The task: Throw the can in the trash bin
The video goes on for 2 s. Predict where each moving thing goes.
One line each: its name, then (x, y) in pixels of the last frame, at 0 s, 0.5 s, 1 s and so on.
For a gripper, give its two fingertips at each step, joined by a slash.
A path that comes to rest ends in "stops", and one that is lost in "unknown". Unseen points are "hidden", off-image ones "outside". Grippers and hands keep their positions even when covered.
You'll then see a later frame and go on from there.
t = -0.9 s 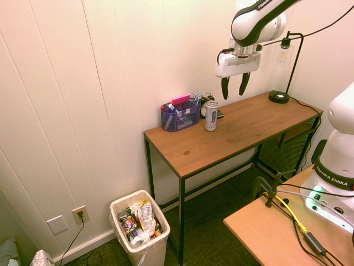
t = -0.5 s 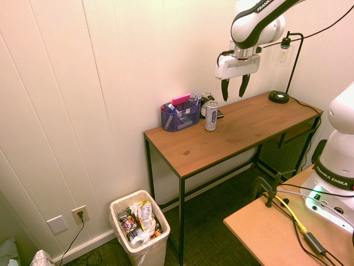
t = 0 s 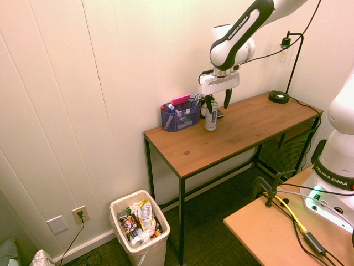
silver drink can: (211, 116) (209, 115) (208, 116) (185, 131) (165, 144)
robot gripper: (211, 114)/(226, 109) (202, 118)/(217, 112) (204, 116)/(215, 112) (180, 131)/(192, 126) (160, 145)/(172, 137)

